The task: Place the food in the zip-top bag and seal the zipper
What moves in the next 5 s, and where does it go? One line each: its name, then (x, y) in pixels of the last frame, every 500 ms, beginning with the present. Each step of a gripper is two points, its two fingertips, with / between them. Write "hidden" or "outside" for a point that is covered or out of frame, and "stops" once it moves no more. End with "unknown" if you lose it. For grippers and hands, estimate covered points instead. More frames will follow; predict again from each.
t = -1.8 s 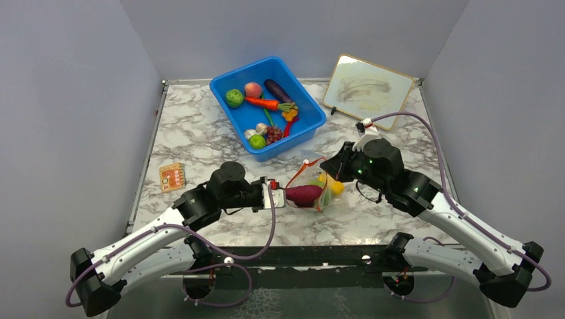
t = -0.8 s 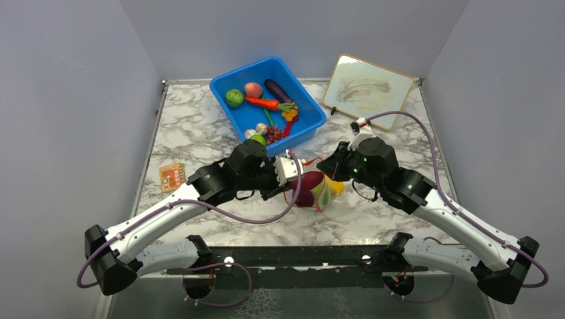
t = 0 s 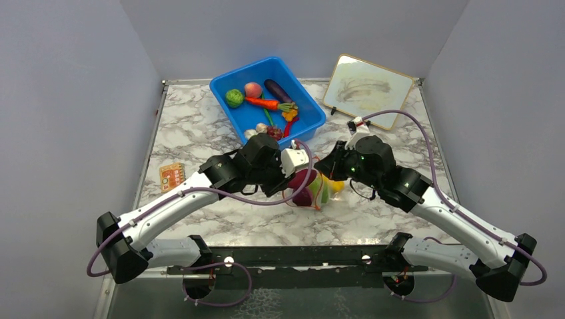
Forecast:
magenta sweet potato: (304, 179) (310, 179) (310, 176) (314, 177) stops
bumpy round green fruit: (234, 98) (234, 98) (234, 98) (234, 98) (234, 98) hidden hidden hidden hidden hidden (260, 112)
robot's left gripper: (284, 182)/(286, 187) (295, 176)/(301, 185) (289, 161)/(300, 176) (270, 131)/(286, 143) (252, 99)/(271, 111) (238, 88)/(255, 100) (229, 91)/(245, 103) (227, 95)/(241, 105) (228, 97)/(239, 105) (233, 95)/(246, 102) (242, 102)/(256, 107)
robot's right gripper: (315, 165)/(316, 165) (312, 165)/(312, 165) (314, 164)/(315, 164) (325, 164)/(326, 164) (327, 165)/(328, 165) (326, 164)/(326, 164) (325, 165)/(326, 165) (326, 164)/(327, 164) (326, 164)/(327, 164) (324, 164)/(325, 164) (320, 164)/(321, 164)

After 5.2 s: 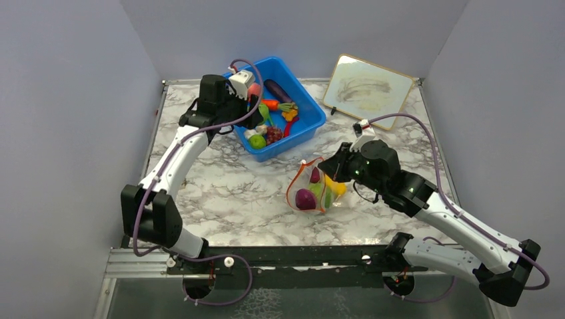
clear zip-top bag with orange zipper: (315, 184) (314, 184) (315, 184) (314, 186) (311, 187) (306, 188) (307, 187) (310, 187) (312, 179) (313, 169) (318, 169)
bumpy round green fruit: (260, 112) (267, 154) (280, 182) (298, 190) (303, 187) (302, 184) (308, 182) (316, 179) (316, 170) (314, 160) (319, 158)
purple onion: (305, 199) (305, 200) (305, 200) (303, 201) (298, 201) (291, 197) (293, 198) (299, 200) (303, 195) (307, 187) (312, 187)
yellow bell pepper: (335, 186) (335, 186) (335, 186) (333, 186) (329, 188) (326, 193) (328, 193) (330, 191) (323, 184) (313, 175) (319, 174)
light green cabbage: (320, 194) (320, 195) (321, 195) (320, 197) (316, 199) (310, 200) (311, 199) (314, 198) hidden hidden hidden
robot's left gripper: (248, 112)/(261, 117) (258, 152)/(268, 160) (272, 176)/(277, 185) (292, 185)/(297, 195) (296, 181)/(303, 191) (296, 179)/(304, 188) (293, 173)/(304, 187) (278, 168)/(292, 181) (289, 170)/(298, 180) (304, 164)/(304, 164) (309, 158)/(310, 158)
robot's right gripper: (320, 164)/(320, 164) (318, 164)/(319, 164) (317, 165)/(318, 165) (314, 166)/(315, 166) (309, 170)/(309, 170) (306, 171)/(307, 171) (309, 170)/(309, 170) (318, 166)/(319, 166) (319, 165)/(319, 165) (331, 155)/(332, 155) (337, 154)/(338, 154)

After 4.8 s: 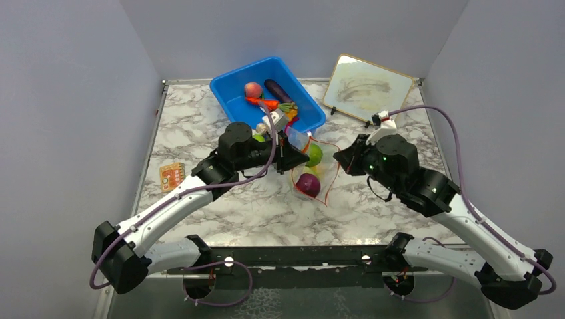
clear zip-top bag with orange zipper: (313, 166) (326, 175) (336, 183) (336, 183) (335, 183) (333, 181) (329, 179) (328, 180) (328, 183) (324, 184) (315, 186)
magenta sweet potato: hidden hidden (331, 182) (331, 182) (330, 182) (328, 180) (323, 177) (322, 179) (322, 182) (318, 183) (310, 186)
bumpy round green fruit: (313, 155) (329, 163) (343, 169) (343, 170) (342, 170) (339, 168) (334, 165) (333, 166) (333, 169) (329, 170) (319, 173)
orange carrot: (269, 104) (269, 104) (269, 104) (269, 104) (269, 104) (271, 104) (274, 105) (278, 101) (282, 96) (284, 100) (285, 122)
purple onion: (308, 185) (319, 191) (328, 197) (328, 196) (326, 196) (324, 194) (321, 192) (320, 194) (320, 197) (316, 198) (308, 201)
yellow bell pepper: (310, 171) (333, 179) (353, 187) (352, 187) (352, 188) (350, 186) (346, 182) (345, 184) (345, 186) (342, 187) (331, 188)
light green cabbage: hidden hidden (343, 196) (343, 196) (343, 197) (341, 195) (336, 192) (335, 193) (335, 195) (332, 196) (323, 198)
robot's left gripper: (309, 156)/(309, 157) (308, 148)/(314, 154) (285, 120)/(299, 127) (273, 96)/(286, 100) (267, 95)/(281, 101) (265, 96)/(274, 109) (268, 100)/(272, 110) (270, 101)/(273, 107) (271, 90)/(276, 96) (278, 99)/(284, 103) (282, 118)/(286, 121)
robot's right gripper: (336, 153)/(337, 153) (344, 155)/(345, 155) (351, 161)/(352, 161) (350, 162)/(350, 162) (348, 162)/(348, 162) (346, 159)/(347, 159) (343, 156)/(344, 156) (343, 156)/(343, 156) (342, 160)/(342, 160) (335, 161)/(336, 161) (327, 163)/(327, 163)

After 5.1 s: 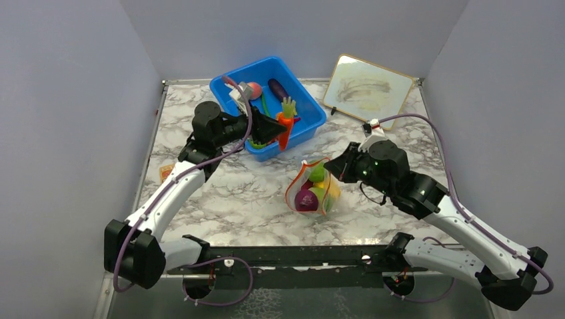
orange carrot: (285, 126) (285, 152) (295, 165) (306, 179) (311, 186) (310, 185) (309, 186) (310, 185) (309, 186) (309, 187) (314, 185)
robot's left gripper: (281, 122)/(286, 126) (282, 148)/(285, 153) (301, 172)/(302, 181) (310, 180)/(310, 190) (311, 180)/(311, 191) (309, 175)/(310, 194) (312, 186)/(312, 192) (310, 189)/(310, 192) (308, 188)/(307, 195) (296, 165)/(300, 183) (263, 127)/(282, 139)

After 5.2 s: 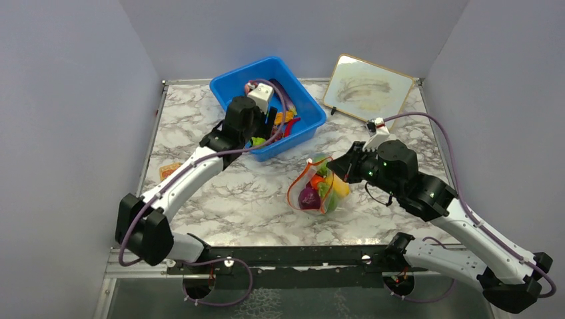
clear zip-top bag with orange zipper: (317, 186) (315, 186) (313, 187) (313, 187) (314, 187) (314, 187) (315, 189) (314, 191) (310, 191) (313, 184) (321, 173)
bumpy round green fruit: (323, 168) (320, 169) (318, 169) (318, 170) (318, 170) (318, 170) (319, 172) (316, 173) (311, 173) (316, 168) (325, 158)
orange carrot: (318, 183) (315, 185) (313, 186) (313, 186) (314, 186) (314, 186) (315, 188) (313, 190) (308, 190) (311, 183) (320, 171)
long green chili pepper: hidden (267, 110) (267, 110) (266, 111) (265, 112) (264, 112) (263, 109) (274, 106) (287, 129) (291, 159) (284, 168)
white garlic bulb: hidden (261, 129) (261, 129) (260, 127) (259, 125) hidden hidden hidden hidden (240, 104) (240, 104)
purple onion: (309, 199) (307, 201) (306, 202) (306, 202) (306, 202) (307, 202) (308, 204) (307, 207) (302, 208) (304, 199) (312, 185)
yellow bell pepper: (338, 187) (333, 186) (331, 187) (331, 187) (331, 187) (332, 187) (333, 189) (331, 190) (326, 190) (331, 186) (341, 176)
light green cabbage: (327, 199) (324, 199) (322, 200) (322, 201) (322, 201) (323, 201) (324, 203) (323, 205) (318, 205) (321, 198) (329, 186)
robot's left gripper: (254, 116)/(271, 122) (253, 95)/(266, 98) (259, 99)/(267, 100) (260, 108)/(267, 108) (264, 110)/(266, 110) (262, 110)/(264, 110) (261, 109)/(264, 109) (272, 106)/(274, 106) (290, 126)/(291, 128) (289, 160)/(290, 163) (285, 168)/(286, 170)
robot's right gripper: (328, 163)/(329, 163) (326, 164)/(327, 164) (324, 164)/(325, 164) (324, 164)/(325, 164) (324, 164)/(325, 164) (325, 164)/(326, 164) (326, 167)/(327, 167) (322, 168)/(323, 168) (318, 169)/(318, 169) (324, 164)/(325, 164) (329, 151)/(329, 151)

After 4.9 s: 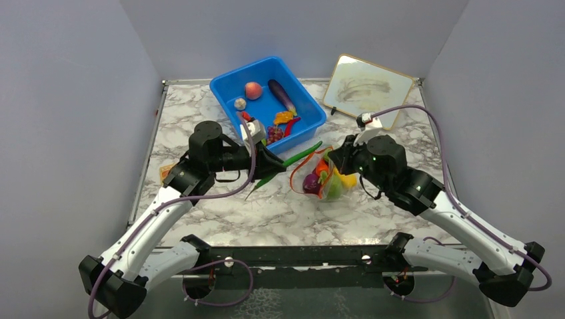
clear zip-top bag with orange zipper: (323, 173) (310, 173) (311, 172) (307, 174) (301, 175) (296, 173) (295, 168) (294, 173) (295, 186) (299, 179) (299, 180)
bumpy round green fruit: (329, 159) (305, 156) (303, 154) (303, 157) (302, 160) (301, 161) (304, 154) (309, 161) (313, 182) (308, 168) (305, 166)
orange carrot: (322, 170) (311, 173) (305, 170) (304, 172) (299, 174) (293, 175) (289, 175) (286, 178) (289, 182) (298, 178) (298, 178)
long green chili pepper: (284, 166) (285, 179) (284, 185) (286, 181) (288, 174) (289, 171) (287, 170) (285, 171) (287, 175) (293, 170) (294, 169)
purple onion: (313, 184) (311, 191) (312, 190) (307, 190) (292, 186) (280, 180) (278, 175) (276, 176) (278, 185) (286, 188) (288, 191)
yellow bell pepper: (346, 179) (321, 165) (319, 163) (318, 168) (317, 176) (318, 181) (320, 182) hidden (312, 204) (321, 187) (320, 184)
light green cabbage: (331, 188) (320, 180) (318, 178) (316, 181) (309, 186) (301, 188) (300, 182) (294, 188) (293, 202) (305, 195) (307, 195)
robot's left gripper: (285, 164)/(286, 166) (287, 177)/(288, 178) (288, 185)/(290, 185) (290, 180)/(291, 180) (292, 168)/(294, 167) (291, 163)/(293, 163) (291, 160)/(293, 160) (296, 158)/(297, 158) (282, 152)/(294, 156) (264, 163)/(275, 167) (268, 181)/(278, 185)
robot's right gripper: (329, 152)/(330, 152) (327, 148)/(327, 147) (322, 145)/(323, 145) (311, 151)/(312, 151) (302, 153)/(303, 153) (293, 156)/(294, 156) (289, 164)/(289, 163) (286, 168)/(287, 168) (299, 160)/(299, 160) (304, 158)/(305, 158) (305, 158)/(306, 157)

